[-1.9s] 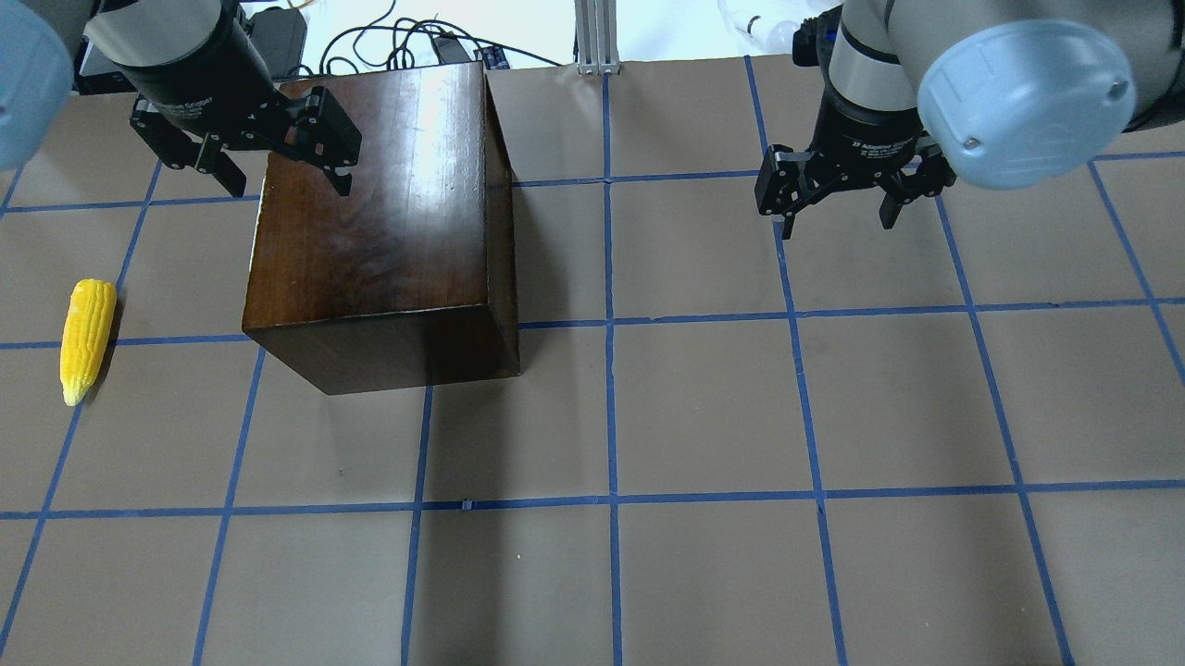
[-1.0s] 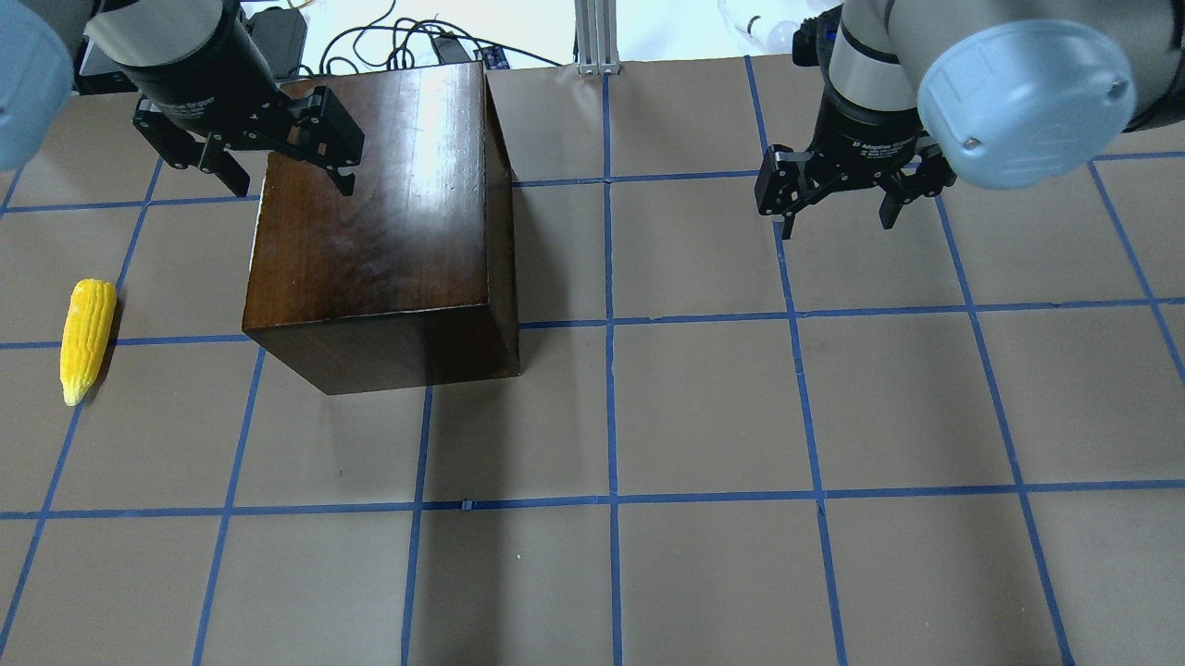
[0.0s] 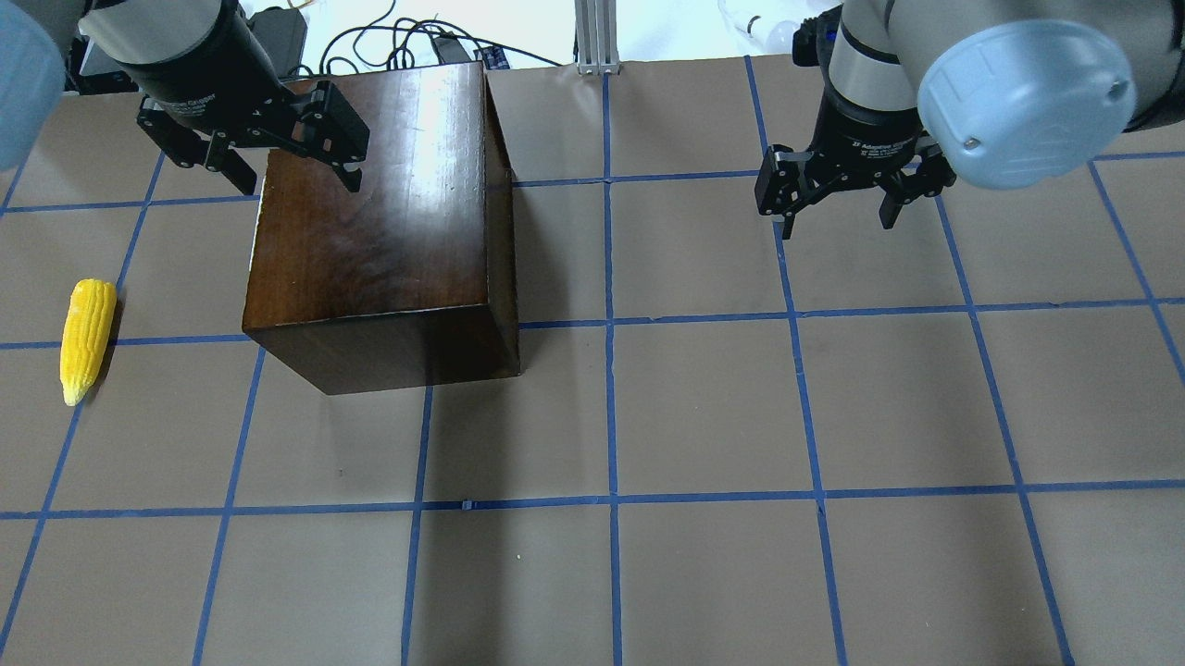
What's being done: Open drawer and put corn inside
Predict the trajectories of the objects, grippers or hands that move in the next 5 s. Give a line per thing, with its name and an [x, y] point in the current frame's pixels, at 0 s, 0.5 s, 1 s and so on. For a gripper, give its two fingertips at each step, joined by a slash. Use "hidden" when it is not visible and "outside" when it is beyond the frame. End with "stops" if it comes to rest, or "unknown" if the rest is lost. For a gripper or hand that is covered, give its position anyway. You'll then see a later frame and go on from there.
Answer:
robot's left gripper: [260, 187]/[356, 183] [258, 189]/[353, 185] [191, 191]/[281, 185] [139, 195]/[223, 191] [141, 195]/[219, 191] [156, 203]/[228, 198] [162, 215]/[231, 207] [179, 225]/[245, 215] [189, 227]/[253, 216] [192, 231]/[253, 216] [198, 235]/[258, 220]

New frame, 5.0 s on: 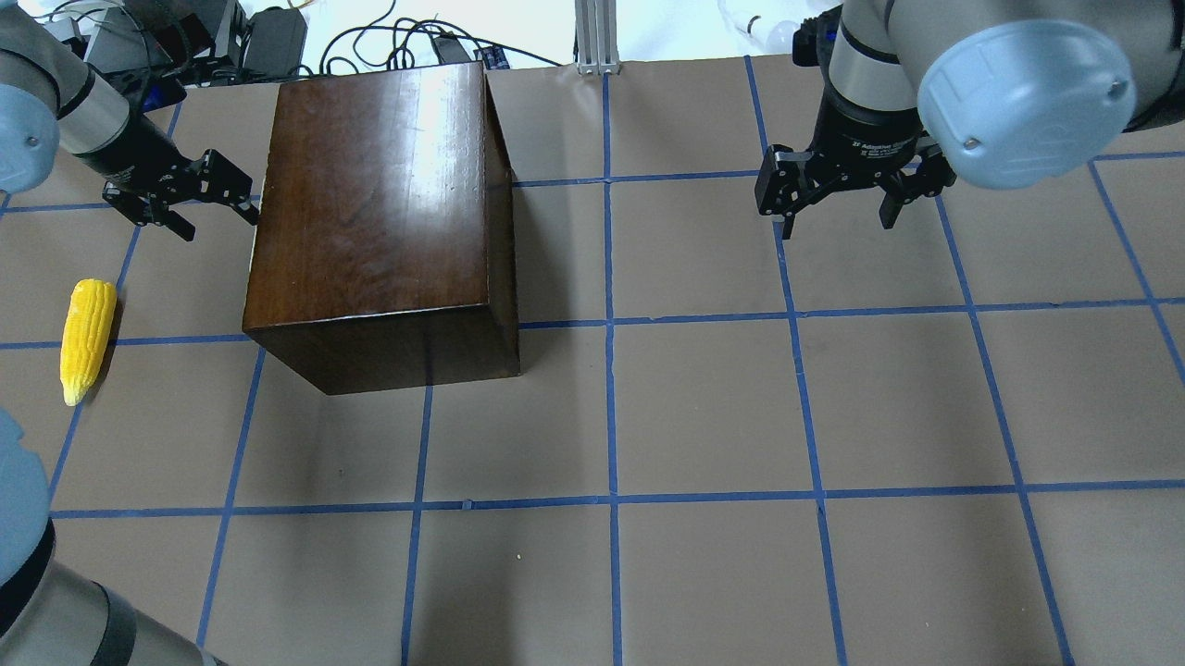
wooden drawer with white handle: hidden hidden hidden hidden hidden [355, 228] [355, 228] [355, 228] [352, 228] [343, 228] [331, 229]
robot's left gripper: [198, 235]/[258, 220] [210, 234]/[267, 219] [211, 233]/[268, 220] [212, 234]/[268, 221] [214, 237]/[270, 224] [212, 241]/[267, 228] [220, 243]/[274, 229] [223, 249]/[276, 234] [220, 252]/[272, 236] [215, 251]/[268, 236] [198, 252]/[251, 235]

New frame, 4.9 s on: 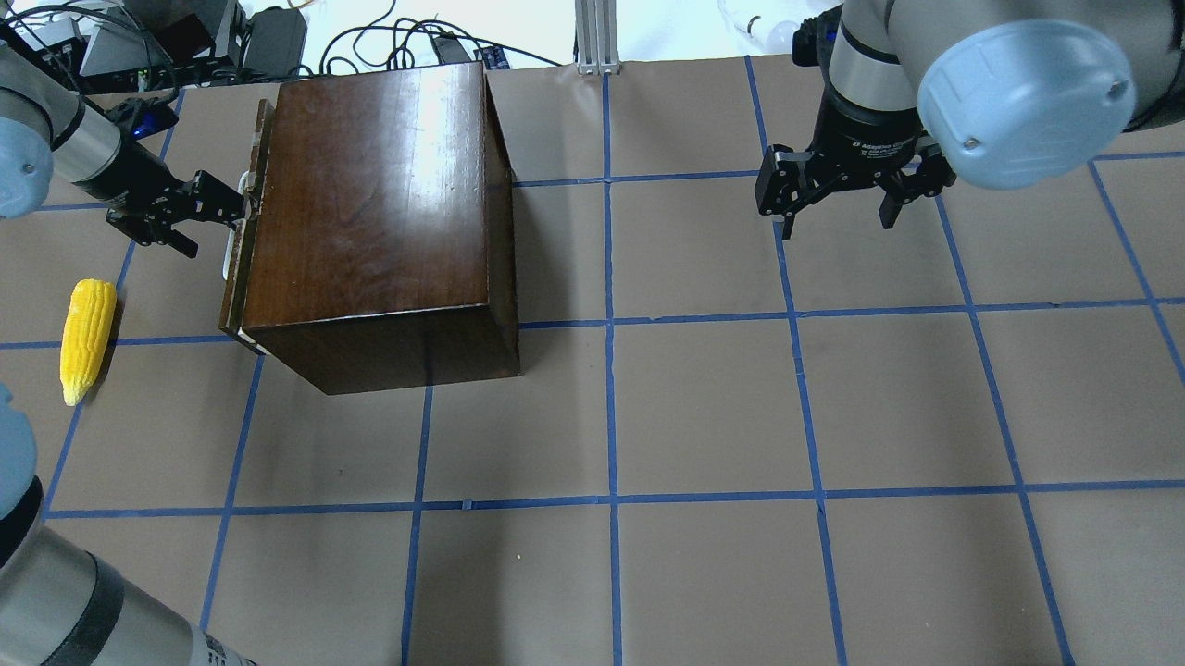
wooden drawer with white handle: [333, 229] [322, 229] [317, 229] [315, 229] [298, 231] [288, 231] [285, 232] [282, 233] [277, 233] stops
robot's left gripper: [201, 252]/[254, 235] [189, 252]/[242, 235] [181, 253]/[234, 236] [176, 255]/[229, 238] [160, 259]/[213, 242] [151, 260]/[204, 242] [145, 261]/[198, 244] [143, 260]/[196, 243] [142, 260]/[196, 243] [135, 263]/[188, 246] [133, 262]/[186, 245]

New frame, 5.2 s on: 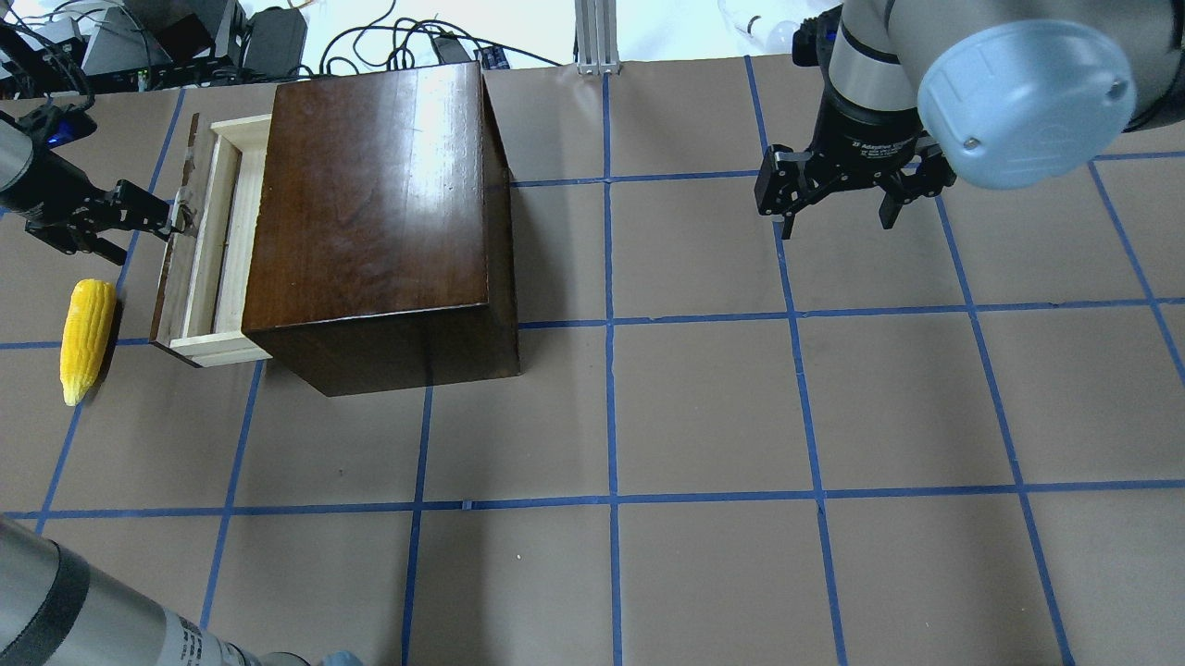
yellow corn cob: [85, 339] [85, 339] [85, 339] [85, 339] [85, 339] [85, 339] [85, 339] [85, 339] [85, 342] [78, 340] [82, 303]
robot's left gripper: [129, 259]/[182, 242] [117, 248]/[172, 231] [83, 237]/[143, 223] [33, 256]/[97, 249] [30, 285]/[94, 279] [42, 312]/[104, 304] [54, 322]/[114, 315] [71, 321]/[116, 316] [86, 324]/[104, 321] [80, 321]/[96, 319] [54, 289]/[71, 287]

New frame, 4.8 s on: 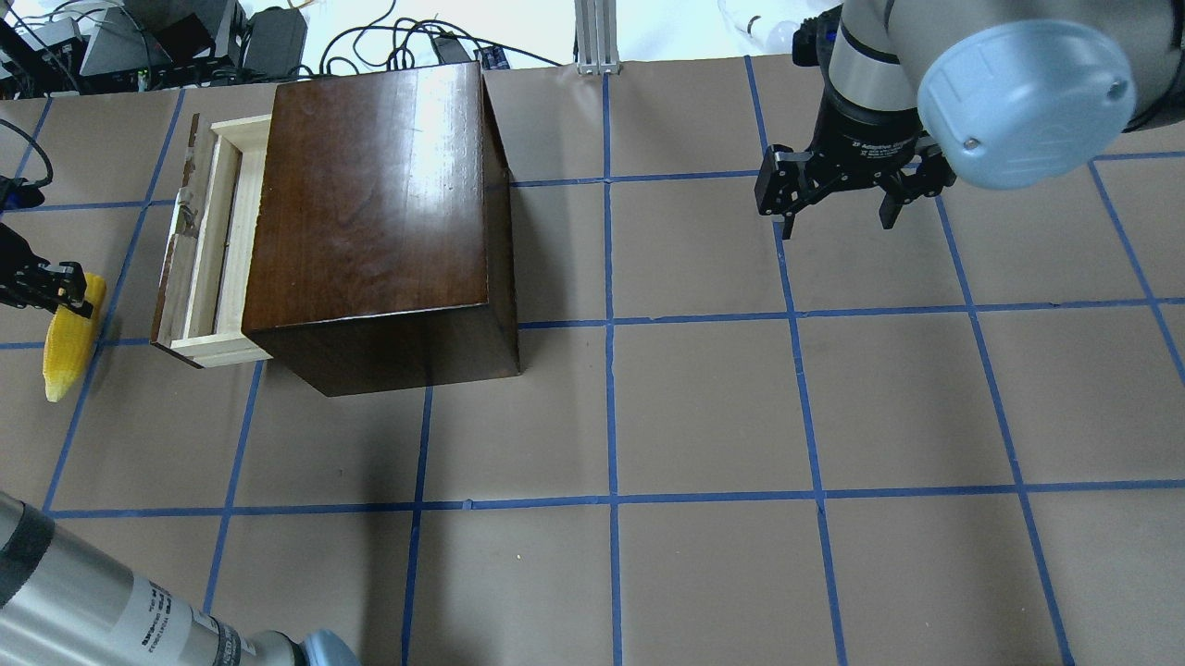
yellow corn cob: [72, 335] [93, 269] [120, 208] [188, 207] [206, 220] [211, 226] [222, 234] [231, 240] stops
robot's left gripper: [70, 311]/[86, 309] [48, 246]/[66, 245] [127, 182]/[146, 180] [194, 185]/[214, 184] [206, 199]/[225, 197] [210, 204]/[230, 202] [183, 196]/[234, 190] [145, 180]/[222, 171] [170, 158]/[255, 154] [232, 178]/[326, 177] [264, 178]/[360, 179]

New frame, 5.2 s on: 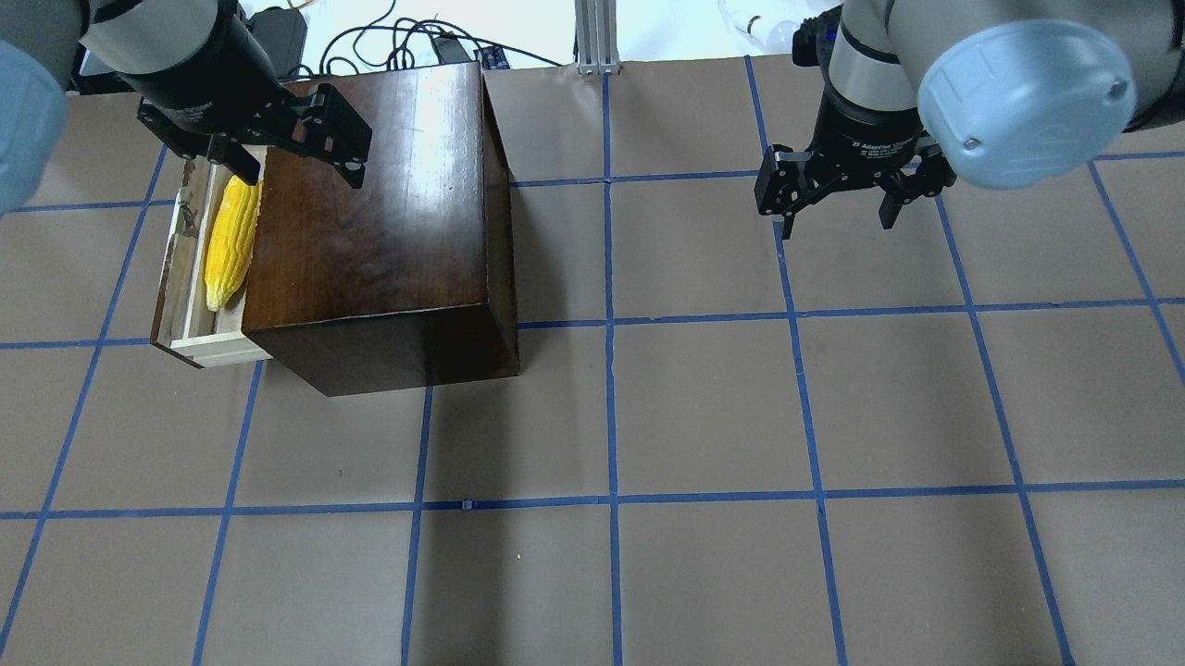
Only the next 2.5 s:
robot's left gripper: [266, 181]/[362, 181] [254, 198]/[351, 194] stops

